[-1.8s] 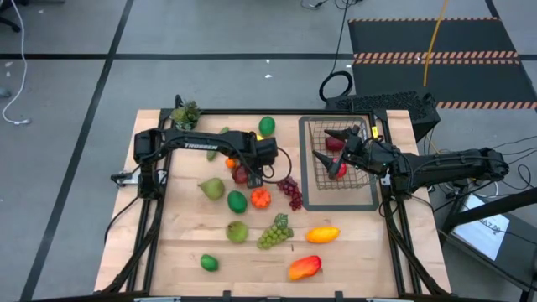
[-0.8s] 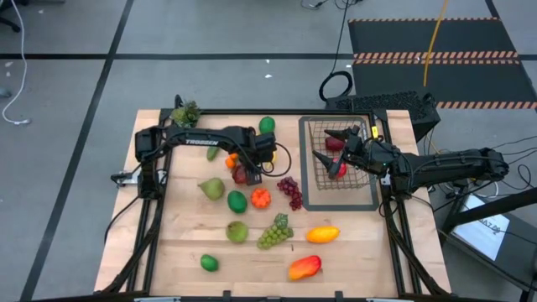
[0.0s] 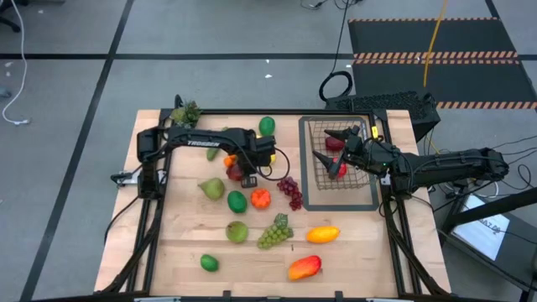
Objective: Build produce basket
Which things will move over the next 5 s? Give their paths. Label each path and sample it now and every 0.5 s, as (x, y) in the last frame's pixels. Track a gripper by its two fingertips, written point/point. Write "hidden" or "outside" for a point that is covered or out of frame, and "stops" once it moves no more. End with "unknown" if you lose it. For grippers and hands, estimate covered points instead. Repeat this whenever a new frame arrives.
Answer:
dark red apple: (236, 172) (248, 173) (262, 161) (272, 156) (277, 159) (281, 161) (282, 160) (293, 155) (310, 148) (331, 152) (347, 156)
robot's left gripper: (251, 173)/(251, 173) (264, 176)/(264, 176) (281, 157)/(281, 158) (278, 157)/(278, 157) (283, 158)/(283, 158) (284, 163)/(284, 163) (284, 164)/(283, 171) (255, 147)/(257, 166) (245, 162)/(246, 173) stops
robot's right gripper: (313, 150)/(324, 131) (313, 151)/(324, 131) (312, 159)/(322, 137) (300, 170)/(308, 145) (281, 172)/(289, 148) (276, 172)/(284, 148) (277, 171)/(284, 149) (286, 166)/(294, 146) (304, 158)/(315, 140) (322, 159)/(335, 148) (341, 162)/(357, 156)

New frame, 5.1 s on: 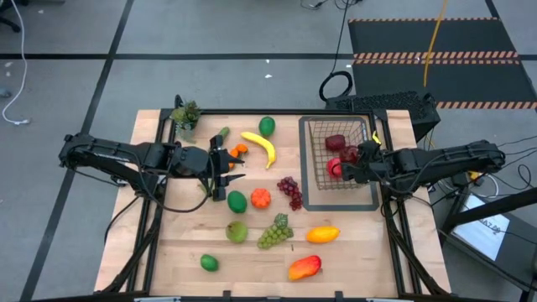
dark red apple: (350, 157) (355, 161) (354, 165) (351, 169) (349, 173) stops
green apple: (237, 232) (237, 232) (237, 232) (237, 232) (237, 232) (237, 232) (237, 232) (237, 232) (237, 232) (243, 222) (249, 212)
robot's left gripper: (245, 163)/(245, 174) (245, 162)/(246, 174) (245, 162)/(246, 174) (245, 162)/(246, 174) (245, 162)/(246, 174) (247, 165)/(248, 177) (240, 190)/(239, 202) (231, 221)/(229, 232) (231, 224)/(228, 234) (230, 228)/(230, 230) (235, 224)/(235, 225)
robot's right gripper: (342, 163)/(358, 157) (347, 167)/(364, 162) (345, 172)/(363, 165) (343, 172)/(362, 163) (339, 172)/(356, 164) (314, 164)/(325, 147) (306, 159)/(316, 138) stops

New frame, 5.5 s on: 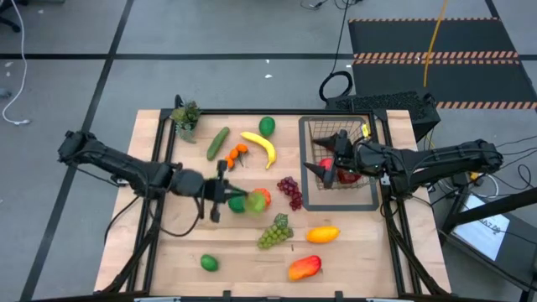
green apple: (255, 202) (256, 193) (257, 183) (257, 182) (258, 180) (258, 178) (264, 174) (287, 160) (318, 143) (331, 143) (341, 148)
robot's left gripper: (247, 193)/(247, 193) (251, 173)/(251, 173) (251, 174)/(251, 175) (251, 174)/(251, 175) (251, 174)/(251, 175) (251, 173)/(251, 176) (245, 159)/(246, 175) (237, 161)/(238, 174) stops
robot's right gripper: (303, 162)/(311, 141) (281, 168)/(288, 146) (251, 183)/(256, 160) (251, 183)/(255, 163) (252, 180)/(254, 167) (252, 178)/(254, 168) (258, 177)/(260, 166) (279, 161)/(283, 151) (312, 141)/(319, 133) (325, 140)/(333, 134) (335, 143)/(343, 137)

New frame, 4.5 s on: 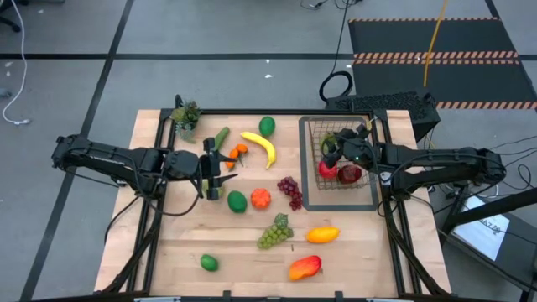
green apple: (331, 143) (341, 148) (344, 149) (349, 159) stops
robot's left gripper: (237, 161)/(238, 174) (237, 162)/(238, 174) (238, 162)/(238, 174) (238, 163)/(239, 175) (236, 165)/(236, 178) (220, 173)/(221, 184) (204, 177)/(206, 187) (197, 181)/(200, 190) (196, 185)/(199, 201) (196, 184)/(199, 196) (208, 187)/(208, 197)
robot's right gripper: (325, 140)/(333, 134) (335, 143)/(343, 137) (337, 144)/(346, 139) (334, 145)/(347, 137) (316, 145)/(325, 135) (313, 148)/(321, 136) stops

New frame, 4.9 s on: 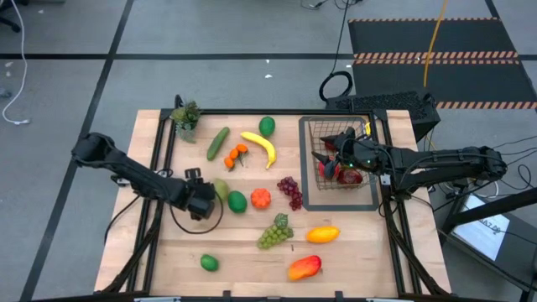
green pear: (216, 190) (222, 192) (226, 194) (231, 194) (241, 182) (254, 161) (270, 144) (276, 154) (284, 157) (294, 157) (304, 157)
dark green avocado: (237, 201) (241, 204) (244, 206) (247, 209) stops
robot's left gripper: (205, 186)/(206, 196) (212, 191)/(212, 199) (212, 190)/(213, 198) (215, 194)/(215, 195) (229, 180)/(229, 180) (242, 156)/(242, 156) (256, 135)/(256, 135) (268, 136)/(268, 136) (279, 138)/(279, 138) (282, 136)/(282, 136) (296, 161)/(296, 161)
robot's right gripper: (312, 152)/(320, 139) (312, 152)/(320, 139) (312, 153)/(319, 140) (311, 153)/(319, 140) (311, 153)/(319, 140) (312, 153)/(319, 140) (317, 157)/(323, 144) (322, 157)/(329, 144) stops

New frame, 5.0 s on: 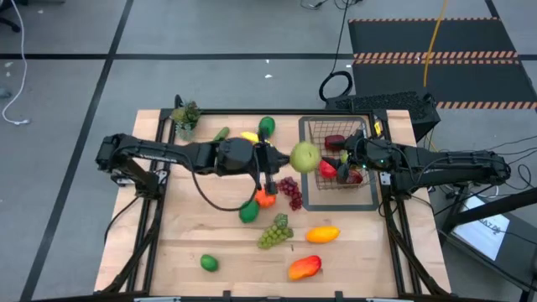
green pear: (304, 157) (308, 145) (311, 134) (319, 136) (323, 142) (325, 144) (328, 146) stops
robot's left gripper: (296, 161)/(296, 161) (297, 154)/(297, 154) (295, 127)/(295, 127) (303, 137)/(303, 137) (308, 134)/(308, 134) (309, 128)/(307, 132) (299, 122)/(299, 131) (259, 136)/(259, 138) (237, 146)/(237, 148) (232, 151)/(233, 151) (229, 149)/(229, 149)
robot's right gripper: (322, 157)/(329, 144) (322, 160)/(328, 146) (326, 160)/(330, 147) (336, 148)/(341, 135) (339, 144)/(345, 131) (339, 144)/(345, 131) (339, 145)/(345, 132) (333, 149)/(338, 135) (308, 146)/(313, 132) (264, 153)/(271, 139) (250, 174)/(254, 158)

